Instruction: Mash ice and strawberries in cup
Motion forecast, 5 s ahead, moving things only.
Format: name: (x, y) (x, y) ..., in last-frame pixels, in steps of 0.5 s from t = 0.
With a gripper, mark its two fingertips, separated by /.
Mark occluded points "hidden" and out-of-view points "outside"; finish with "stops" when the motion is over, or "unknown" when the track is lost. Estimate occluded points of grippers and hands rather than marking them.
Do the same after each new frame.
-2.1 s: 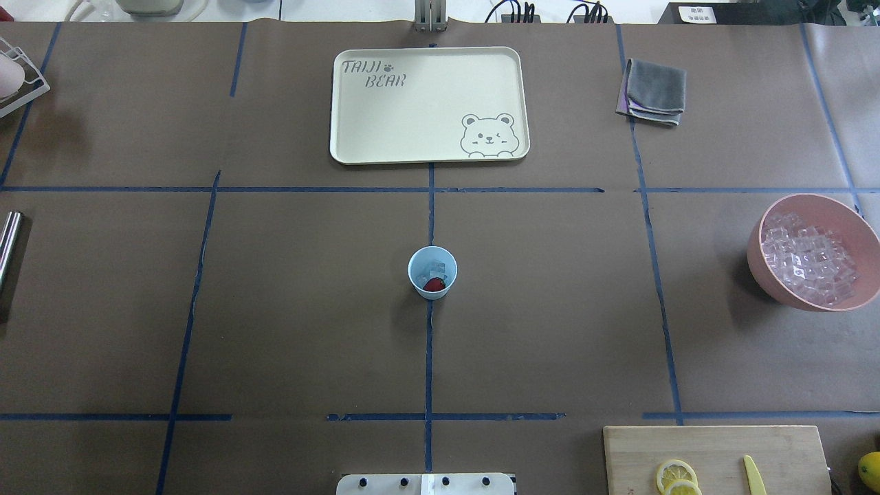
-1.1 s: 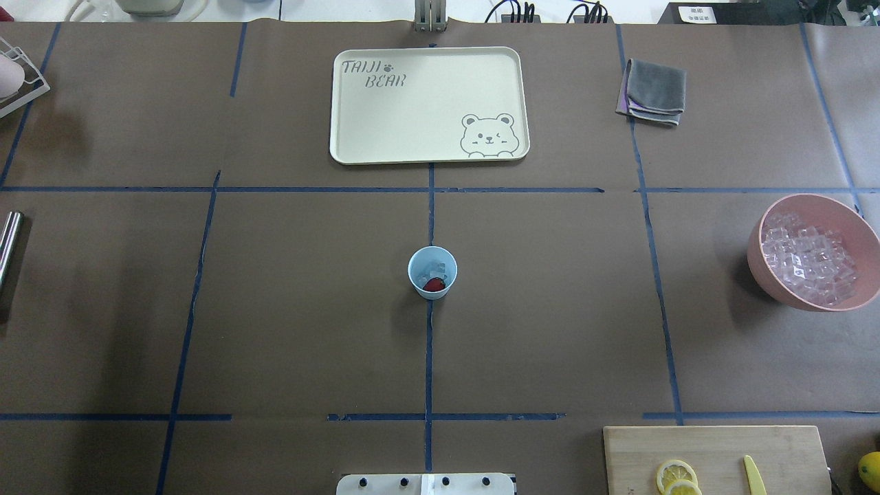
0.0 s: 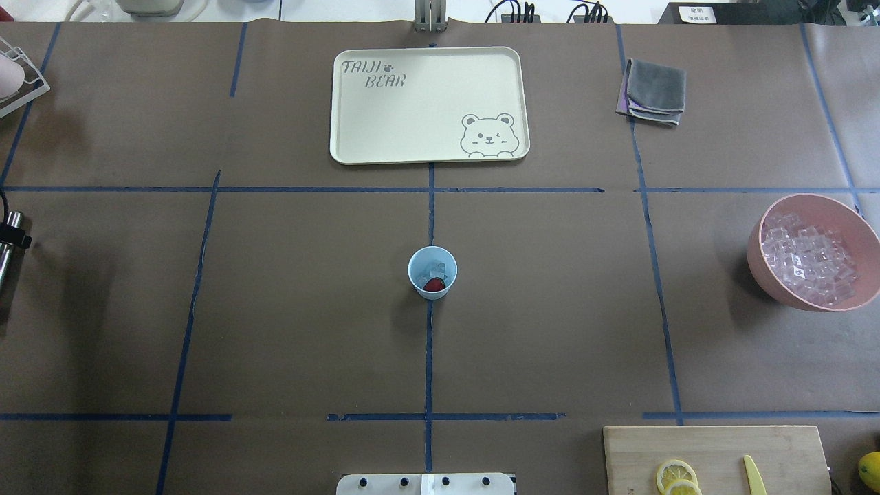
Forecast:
steel muddler with black tip: (3, 261) (8, 250) (43, 215) (189, 163) (336, 156) (439, 170) (442, 202) (441, 233) (441, 260) stops
robot's left gripper: outside/(27, 242) (9, 235)/(24, 237) (75, 166)/(87, 173) (215, 114)/(223, 125) (367, 124)/(374, 140) (457, 140)/(465, 162) (457, 172)/(464, 194) (449, 210)/(456, 231) (454, 241)/(461, 261) (452, 249)/(459, 269) (457, 239)/(465, 259)

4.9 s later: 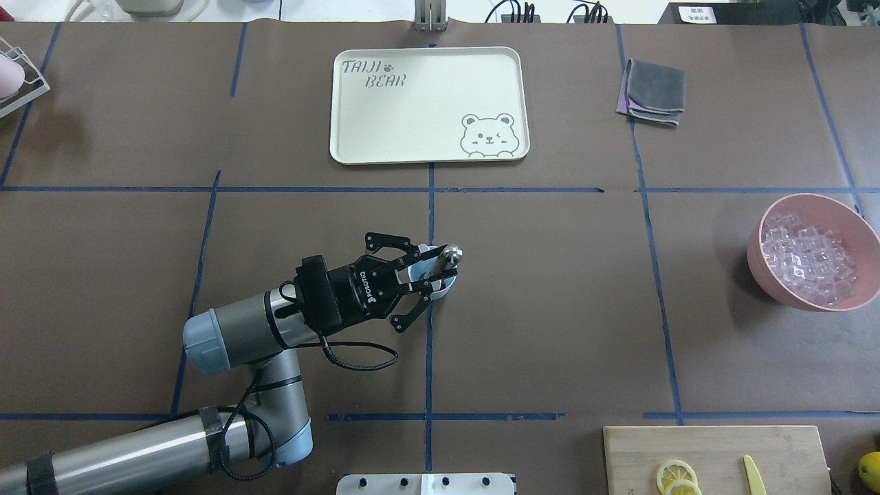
steel muddler with black tip: (441, 269) (443, 235) (459, 165) (399, 158) (312, 150) (168, 132) (76, 117) hidden hidden (3, 259) (7, 271)
robot's left gripper: (456, 245)/(463, 265) (463, 182)/(473, 202) (477, 137)/(489, 157) (435, 129)/(445, 149) (344, 126)/(353, 144) (202, 97)/(213, 112) (45, 108)/(63, 117) outside outside (2, 241)/(18, 243) outside/(36, 256)

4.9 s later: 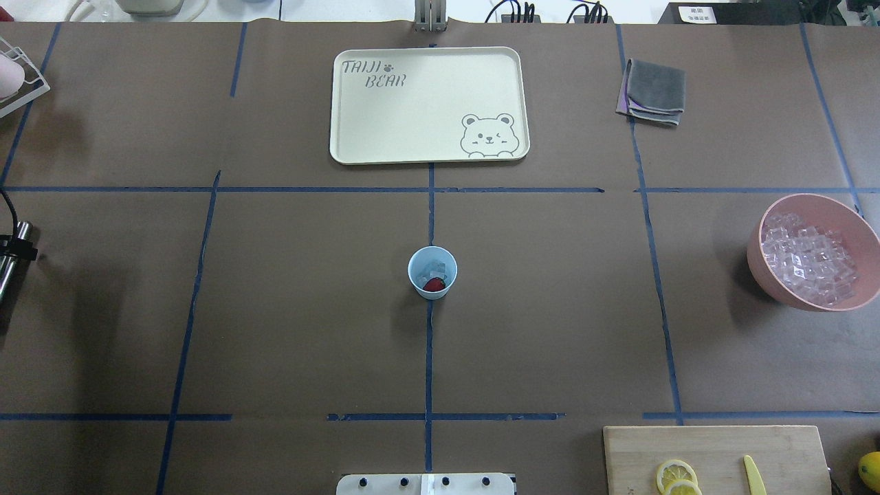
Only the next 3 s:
robot's left gripper: outside/(33, 254) outside/(11, 249) outside outside stops

